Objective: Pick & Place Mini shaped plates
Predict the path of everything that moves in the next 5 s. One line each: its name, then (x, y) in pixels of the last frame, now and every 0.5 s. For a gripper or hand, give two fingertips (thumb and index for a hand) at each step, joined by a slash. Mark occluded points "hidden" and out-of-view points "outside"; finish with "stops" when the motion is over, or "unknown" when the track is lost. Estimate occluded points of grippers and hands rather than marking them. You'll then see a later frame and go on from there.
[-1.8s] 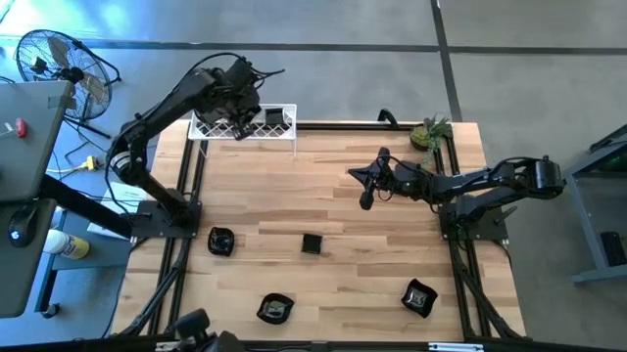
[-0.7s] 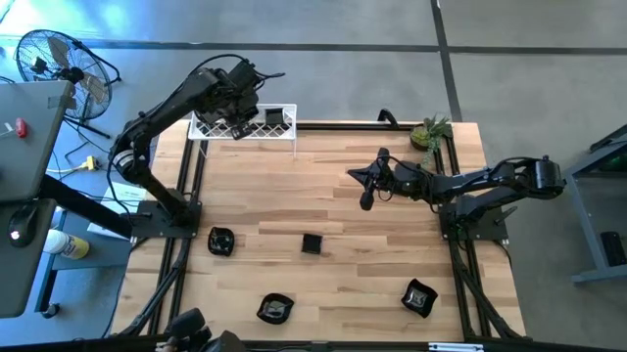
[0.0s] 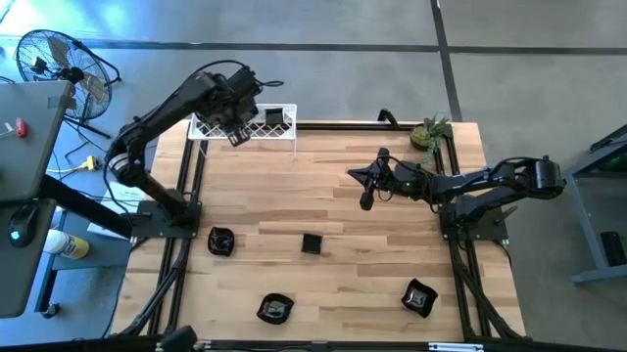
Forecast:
black rounded square mini plate: (221, 241) (221, 241) (221, 241) (221, 241) (221, 241) (221, 241) (220, 241) (219, 241) (218, 244) (230, 244) (225, 203)
robot's left gripper: (230, 118)/(233, 123) (266, 141)/(266, 141) (286, 197)/(286, 197) (285, 219)/(285, 219) (242, 237)/(241, 239) (242, 242)/(238, 246) (236, 242)/(231, 245) (238, 240)/(232, 242) (231, 240)/(229, 241) (245, 240)/(245, 240) (240, 196)/(240, 196)

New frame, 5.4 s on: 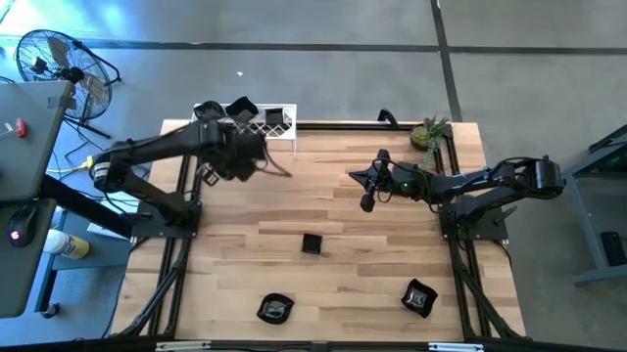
black rounded square mini plate: (217, 163) (205, 133) (198, 118) (196, 114) (202, 117) stops
human hand: outside outside (162, 349)/(154, 335) (157, 340)/(150, 322) (159, 332)/(156, 314) (157, 331)/(154, 314) (156, 330)/(153, 313) (156, 330)/(153, 311) outside outside outside
robot's left gripper: (233, 156)/(233, 156) (218, 122)/(218, 122) (212, 103)/(212, 103) (210, 99)/(210, 99) (213, 102)/(213, 102) (213, 102)/(213, 102) (215, 101)/(213, 104) (215, 96)/(213, 101) (241, 125)/(241, 125) (276, 163)/(276, 163) (289, 208)/(289, 208)

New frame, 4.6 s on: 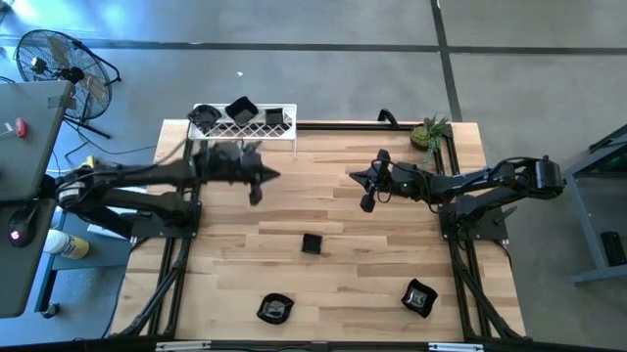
robot's left gripper: (280, 173)/(280, 174) (292, 215)/(292, 216) (306, 242)/(306, 247) (311, 252)/(311, 257) (311, 252)/(311, 257) (312, 243)/(312, 253) (318, 247)/(316, 254) (317, 249)/(316, 252) (315, 246)/(315, 246) (314, 239)/(314, 239) (316, 239)/(314, 247)

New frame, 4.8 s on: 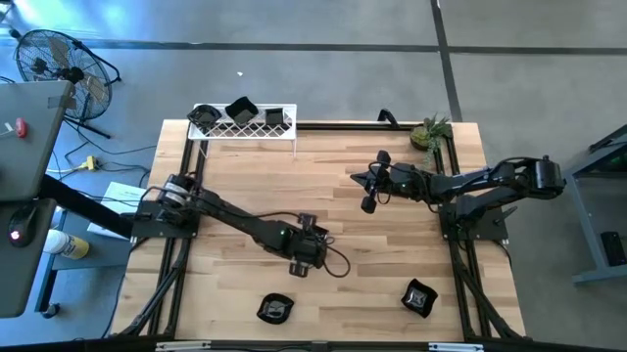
small black square plate: (316, 236) (316, 235) (315, 235) (313, 229) (307, 198) (278, 136) hidden (275, 115) stops
robot's left gripper: (315, 241)/(314, 244) (316, 238)/(315, 246) (315, 241)/(314, 246) (314, 240)/(314, 240) (306, 207)/(306, 208) (284, 145)/(284, 145) (280, 117)/(280, 117) (278, 115)/(278, 115) (278, 118)/(278, 118) (274, 116)/(275, 121) (275, 118)/(277, 123)

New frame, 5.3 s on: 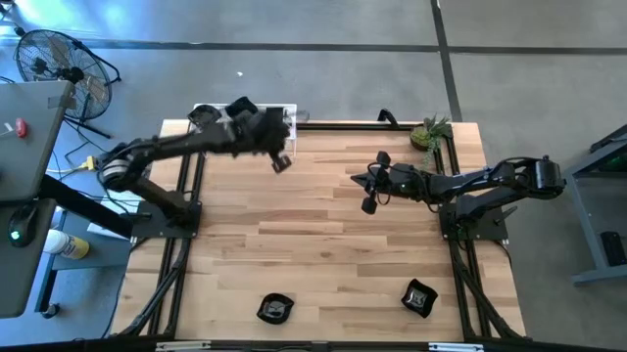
small black square plate: hidden hidden (404, 181) (404, 181) (404, 181) (404, 181) (404, 181) (404, 179) (402, 180) (396, 179) (367, 175)
robot's left gripper: (284, 140)/(285, 141) (298, 175)/(298, 175) (300, 178)/(300, 178) (300, 189)/(300, 189) (299, 190)/(299, 190) (299, 194)/(299, 194) (299, 196)/(299, 196) (299, 197)/(299, 197) (299, 197)/(299, 197) (299, 197)/(299, 197) (302, 201)/(302, 201)
robot's right gripper: (350, 178)/(350, 178) (354, 181)/(354, 181) (397, 172)/(402, 170) (414, 176)/(418, 175) (409, 184)/(412, 184) (405, 182)/(408, 182) (403, 181)/(410, 181) (401, 177)/(409, 177) (404, 179)/(410, 180) (401, 177)/(401, 177) (372, 171)/(373, 171)

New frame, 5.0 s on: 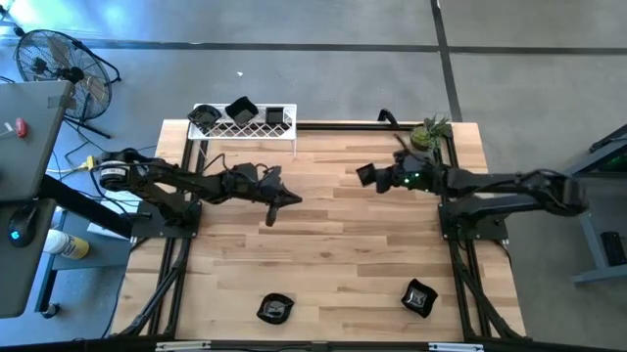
small black square plate: (367, 175) (337, 191) (324, 198) (313, 203) (311, 204) (310, 204) (300, 191) (275, 156) (271, 125) (273, 117) (274, 117)
robot's left gripper: (302, 201)/(302, 201) (311, 210)/(310, 215) (312, 210)/(311, 216) (309, 208)/(308, 213) (309, 209)/(308, 212) (308, 212)/(308, 212) (306, 212)/(306, 212) (284, 161)/(284, 161) (274, 115)/(274, 115) stops
robot's right gripper: (372, 171)/(373, 171) (342, 187)/(342, 187) (320, 195)/(320, 195) (317, 198)/(317, 198) (315, 198)/(315, 198) (314, 200)/(315, 199) (323, 191)/(327, 184) (340, 186)/(343, 182) stops

